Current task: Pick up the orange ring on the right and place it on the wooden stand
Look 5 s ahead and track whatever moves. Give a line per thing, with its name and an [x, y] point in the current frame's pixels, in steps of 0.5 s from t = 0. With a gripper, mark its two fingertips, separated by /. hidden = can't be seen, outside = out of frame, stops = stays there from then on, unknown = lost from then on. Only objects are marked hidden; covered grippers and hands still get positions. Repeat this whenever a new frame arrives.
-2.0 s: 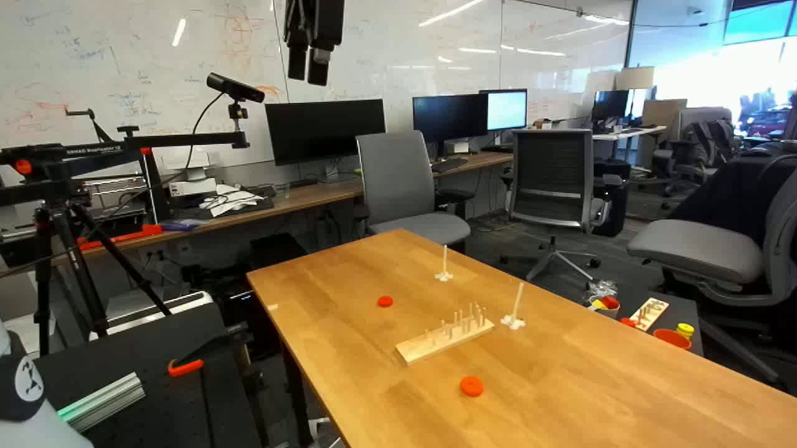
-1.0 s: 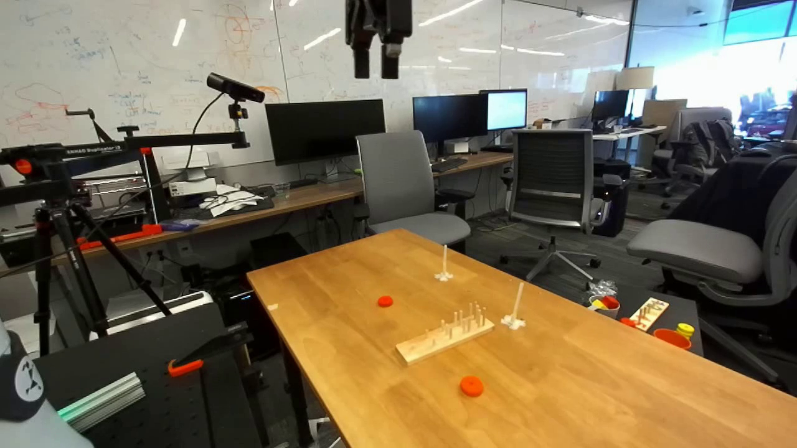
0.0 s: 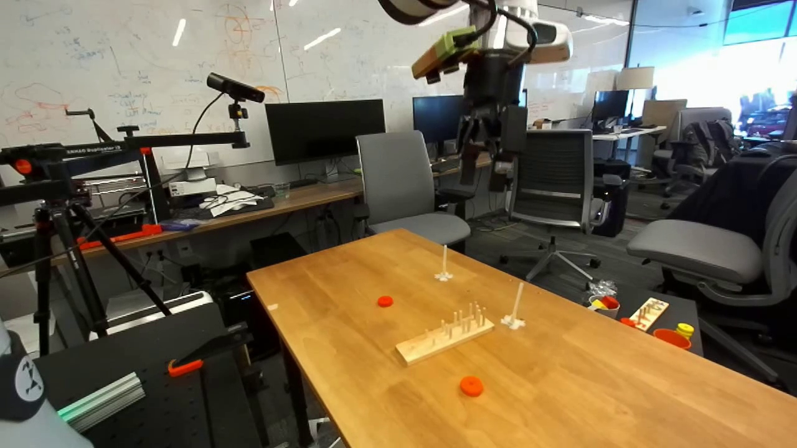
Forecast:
orange ring: [472, 386] [472, 386] [472, 386] [472, 386] [472, 386] [472, 386] [472, 386] [473, 386] [474, 378] [466, 360] [448, 336]
gripper: [498, 192]/[469, 186] [481, 323]/[461, 304] [488, 354]/[475, 330] [489, 358]/[476, 333] [482, 368]/[476, 339] [467, 384]/[466, 353] [465, 401]/[464, 368] [466, 401]/[465, 376] [469, 393]/[468, 377] [469, 361]/[467, 346] [450, 331]/[447, 318]

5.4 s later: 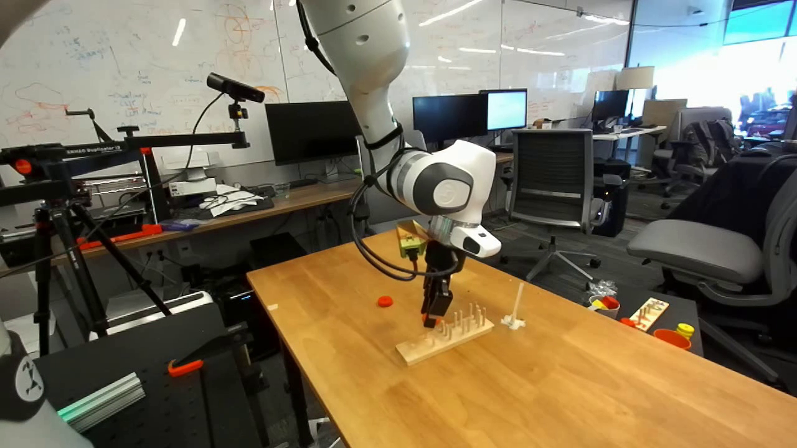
orange ring: [433, 317] [421, 321] [425, 332] [424, 333] [424, 332] [427, 327] [430, 321] stops
gripper: [430, 327]/[427, 315] [418, 330]/[415, 318] [422, 341]/[419, 329] [421, 345]/[418, 332] [420, 340]/[417, 328] [424, 334]/[420, 322] [427, 328]/[424, 316] stops

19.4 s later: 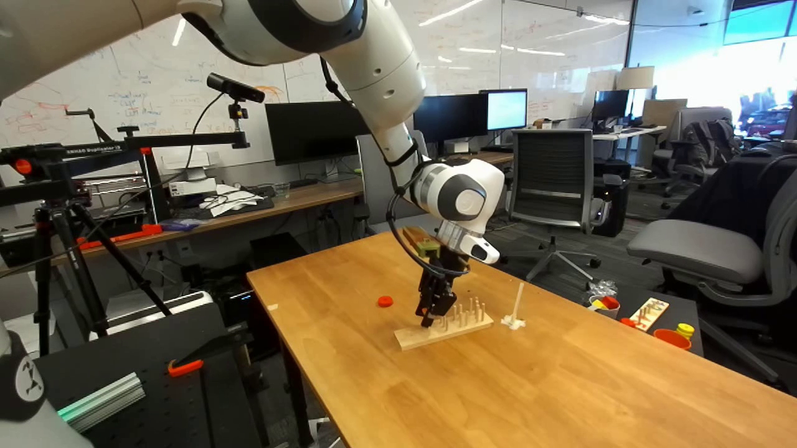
gripper: [426, 327]/[420, 316] [427, 329]/[421, 318] [424, 330]/[418, 319] [417, 332]/[411, 322] [416, 333]/[411, 322] [414, 334]/[408, 323] [414, 326]/[408, 316] [417, 310]/[412, 300] [426, 295]/[420, 286] [431, 295]/[424, 286] [429, 302]/[423, 293]

